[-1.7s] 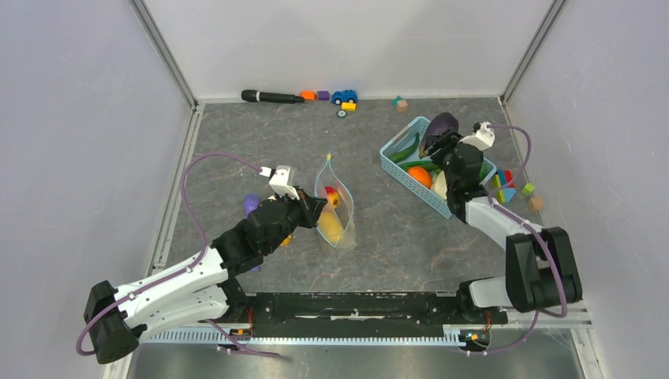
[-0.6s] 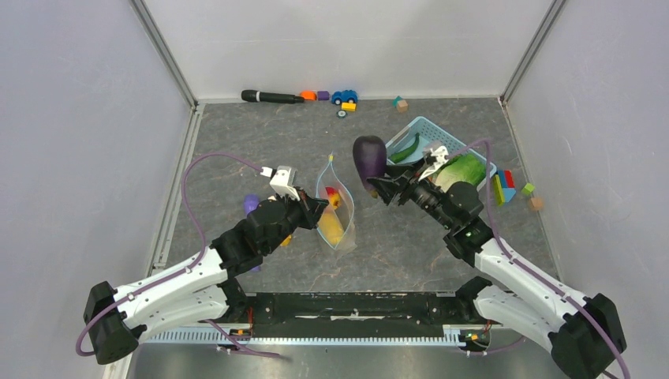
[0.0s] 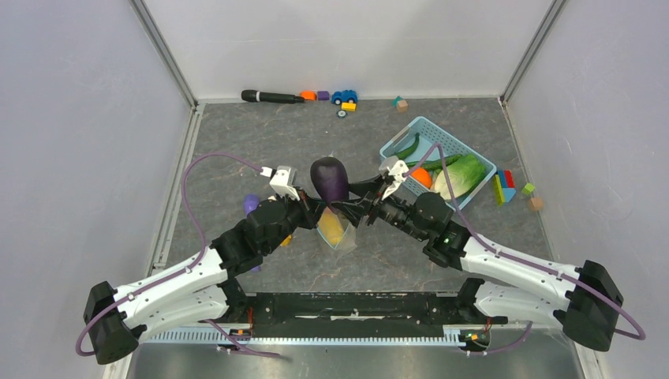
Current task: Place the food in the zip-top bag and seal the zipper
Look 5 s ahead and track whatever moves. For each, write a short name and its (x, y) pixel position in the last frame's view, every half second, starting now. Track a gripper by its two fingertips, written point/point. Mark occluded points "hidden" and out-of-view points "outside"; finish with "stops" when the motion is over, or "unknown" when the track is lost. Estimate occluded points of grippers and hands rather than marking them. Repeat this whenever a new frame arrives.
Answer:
purple eggplant: (330, 182) (332, 186) (333, 190) (336, 196) (341, 214) (343, 218) (338, 220) (335, 224) stops
yellow fruit: (330, 225) (330, 227) (329, 230) (328, 232) (327, 233) (326, 234) (318, 235) (311, 236) stops
robot's right gripper: (332, 200)/(344, 186) (331, 200)/(345, 187) (332, 204)/(348, 191) (329, 207)/(350, 189) (328, 209)/(352, 187) (333, 207)/(359, 188) (384, 173)/(415, 170) (411, 166)/(439, 168) (410, 164)/(436, 169) (411, 169)/(434, 173) (416, 174)/(438, 177)

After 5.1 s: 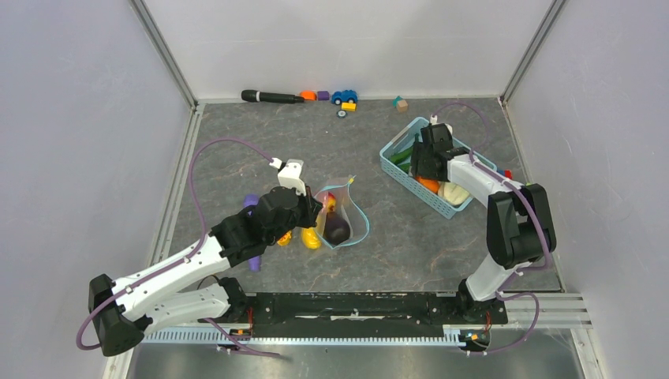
orange fruit: (429, 182) (431, 184) (431, 177) (435, 176) (437, 163) (430, 151) (401, 159) (353, 191) (335, 209) (336, 208) (339, 203)
robot's right gripper: (416, 174)/(437, 177) (419, 176)/(438, 178) (422, 169)/(441, 171) (427, 159)/(446, 161) (430, 148)/(449, 149) (429, 143)/(448, 143) (401, 148)/(417, 142) (347, 193)/(355, 179) (328, 209)/(337, 194) (327, 209)/(340, 195) (334, 200)/(351, 188)

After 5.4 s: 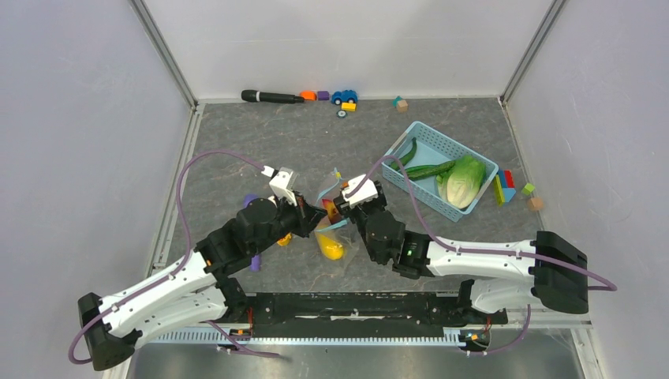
orange fruit: (334, 207) (330, 216) (327, 219) stops
green lettuce head: (464, 182) (464, 182) (464, 182) (464, 182) (462, 183) (461, 184) (461, 184) (460, 184) (460, 185) (460, 177) (443, 163)
robot's right gripper: (342, 187)/(363, 178) (332, 194)/(356, 181) (326, 204)/(354, 184) (356, 191)/(384, 175) (420, 164)/(452, 166) (458, 163)/(487, 171) (460, 158)/(485, 166) (459, 165)/(480, 171) (468, 166)/(470, 167) (474, 151)/(476, 151) (468, 135)/(470, 135)

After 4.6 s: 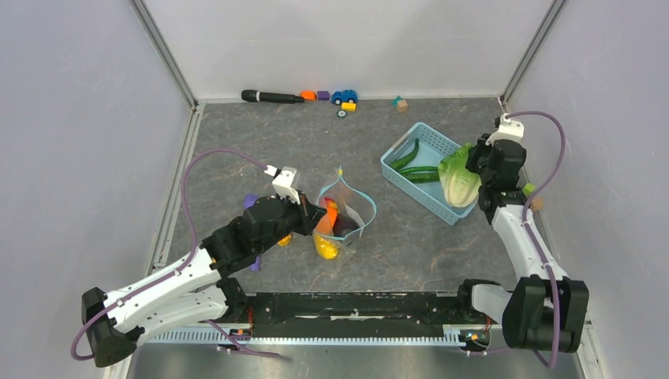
clear zip-top bag: (342, 217) (342, 217) (341, 217) (341, 218) (340, 219) (337, 220) (337, 220) (337, 225) (332, 229) (331, 229) (326, 228)
orange fruit: (326, 220) (326, 220) (325, 221) (325, 222) (324, 224) (323, 225) (321, 226) (319, 226) (322, 217) (323, 214) (319, 201)
green lettuce head: (460, 175) (438, 159) (388, 170) (352, 184) (335, 194) (339, 202) (338, 209) (338, 219) (336, 239) (333, 239) (329, 240)
yellow fruit: (326, 246) (326, 246) (325, 246) (324, 246) (322, 246) (320, 246) (317, 246) (310, 245) hidden hidden hidden
robot's right gripper: (471, 149)/(473, 149) (451, 134)/(453, 134) (381, 153)/(382, 152) (348, 153)/(350, 152) (344, 176)/(346, 175) (332, 192)/(343, 182) (323, 205)/(347, 182) (319, 222)/(339, 193) (333, 223)/(333, 223) (332, 225)/(332, 225) (328, 227)/(328, 227)

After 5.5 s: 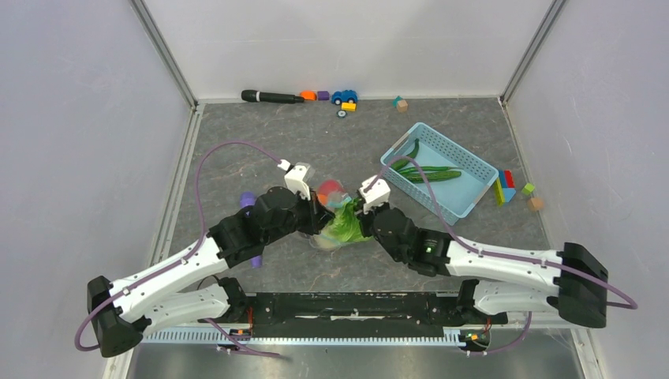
orange fruit: (323, 199) hidden (323, 216) (328, 213) stops
green lettuce head: (343, 224) (360, 210) (358, 217) (356, 224) (353, 225) (352, 226) (350, 226) (348, 227) (346, 230) stops
yellow fruit: hidden (322, 226) (311, 224) (305, 223) (304, 222) (303, 222) (302, 222) (301, 222) hidden hidden hidden
small red-yellow fruit: (330, 188) (348, 190) (344, 194) (340, 196) stops
robot's left gripper: (334, 215)/(334, 215) (345, 200)/(345, 200) (344, 200)/(344, 200) (339, 199)/(339, 199) (336, 199)/(336, 199) (334, 199)/(334, 199) (334, 199)/(334, 199) (335, 202)/(335, 202) stops
robot's right gripper: (356, 204)/(356, 204) (366, 194)/(366, 194) (354, 205)/(365, 198) (359, 204)/(387, 188) (414, 194)/(446, 199) (383, 233)/(405, 230) (368, 237)/(384, 229) (363, 232)/(378, 225) (359, 237)/(369, 232) (354, 243)/(362, 238) (350, 236)/(350, 236)

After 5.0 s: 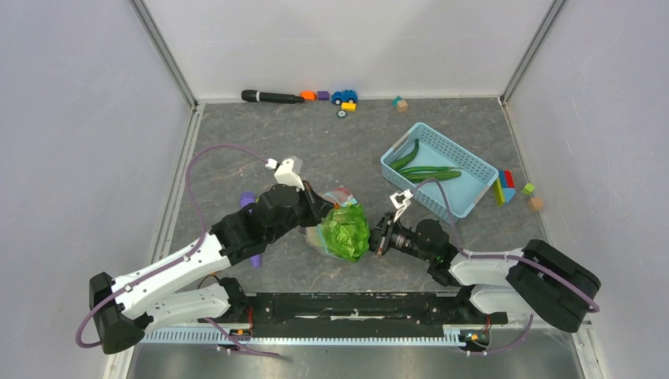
clear zip-top bag: (332, 224) (337, 208) (346, 203) (351, 200) (351, 200) (354, 200) (352, 201) (350, 201) (343, 204) (332, 210) (339, 207)
orange fruit: (330, 211) (328, 197) (332, 192) hidden hidden (337, 199) (337, 201) (335, 213) (326, 217) (312, 222) (311, 219)
green lettuce head: (343, 232) (343, 218) (349, 206) (350, 202) (350, 200) (353, 201) (351, 202) (350, 200) (347, 203) (339, 208) (340, 205)
yellow fruit: hidden (306, 221) (326, 227) (348, 226) (351, 225) (349, 226) (347, 226) (345, 226) (338, 230) (324, 239) (321, 233)
small red-yellow fruit: (339, 196) (329, 183) (338, 185) (360, 184) hidden hidden hidden hidden hidden hidden hidden
robot's left gripper: (333, 204)/(333, 204) (321, 201)/(321, 201) (325, 199)/(325, 199) (318, 194)/(327, 193) (322, 190)/(330, 190) (329, 187)/(329, 187) (331, 185)/(331, 185) (337, 190)/(337, 190) (336, 192)/(336, 192) (327, 189)/(327, 189) (322, 189)/(322, 189)
robot's right gripper: (350, 237)/(350, 237) (362, 212)/(362, 212) (377, 195)/(377, 195) (378, 186)/(378, 186) (380, 184)/(380, 184) (375, 178)/(386, 171) (355, 202)/(359, 193) (348, 194)/(353, 189) (345, 189)/(351, 186) (335, 195)/(358, 175) (378, 165)/(408, 151)

